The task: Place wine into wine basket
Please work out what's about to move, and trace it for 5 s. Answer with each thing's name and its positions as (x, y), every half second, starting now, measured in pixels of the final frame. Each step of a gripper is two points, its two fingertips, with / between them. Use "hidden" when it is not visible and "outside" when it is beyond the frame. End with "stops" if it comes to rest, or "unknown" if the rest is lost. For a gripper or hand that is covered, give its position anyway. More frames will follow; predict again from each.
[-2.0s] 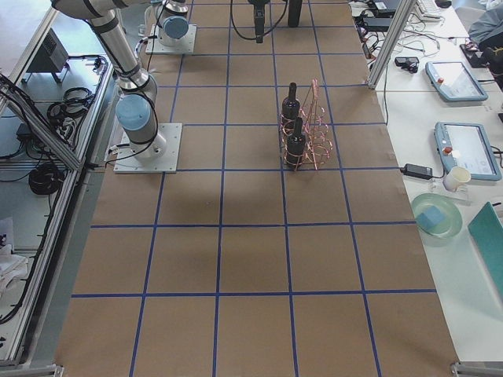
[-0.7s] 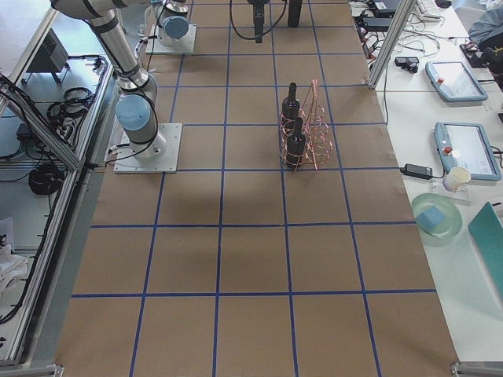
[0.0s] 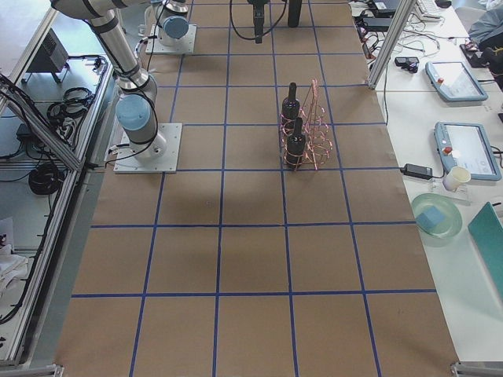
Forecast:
dark wine bottle: (295, 9) (294, 10) (294, 12) (286, 26) (276, 41) (269, 52) (263, 59) (261, 60) (259, 61) stops
right gripper: outside outside outside outside (279, 17)/(279, 14) (271, 28)/(271, 26) (266, 36)/(266, 34) (263, 37)/(263, 35) (261, 39)/(261, 36) stops

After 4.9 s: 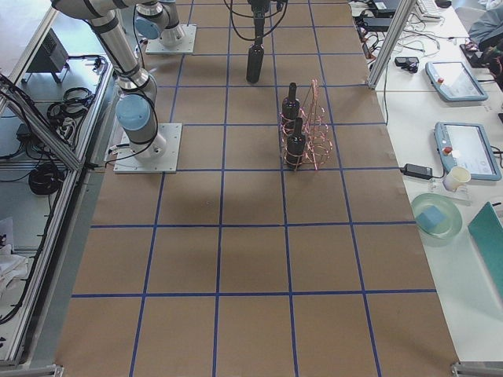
left gripper: (259, 43)/(259, 39) (259, 43)/(259, 39) (259, 43)/(259, 39) (258, 42)/(258, 39) (255, 38)/(255, 35) (251, 34)/(251, 30) (247, 30)/(247, 26) (249, 37)/(249, 33) (252, 45)/(252, 41) (252, 43)/(252, 41) (252, 40)/(252, 37)
right gripper: (259, 40)/(259, 36) (259, 40)/(259, 36) (261, 33)/(261, 28) (266, 20)/(266, 16) outside outside outside outside outside outside outside

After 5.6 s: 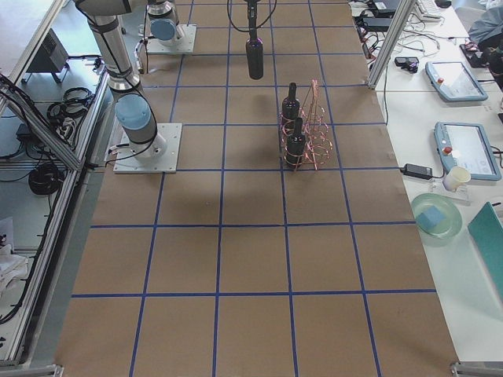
dark wine bottle: (255, 55) (255, 75) (264, 89) (279, 99) (293, 109) (296, 114) (296, 119) (296, 124) (297, 128) stops
left gripper: (253, 33)/(253, 31) (255, 51)/(255, 49) (265, 65)/(265, 62) (280, 76)/(280, 74) (295, 87)/(295, 85) (297, 94)/(297, 92) (297, 100)/(297, 97) (298, 105)/(298, 102) (300, 108)/(300, 106) (301, 101)/(301, 98) (301, 94)/(301, 90)

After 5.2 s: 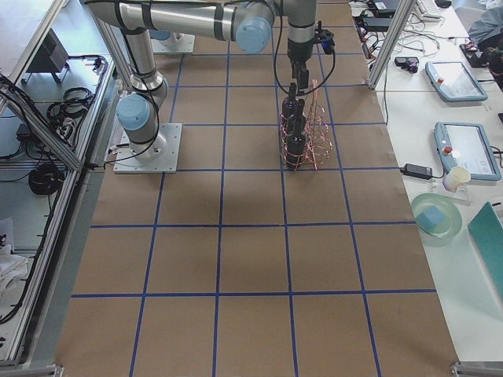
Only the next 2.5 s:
left gripper: (302, 91)/(302, 86) (284, 73)/(284, 68) (267, 54)/(267, 50) (262, 50)/(262, 46) stops

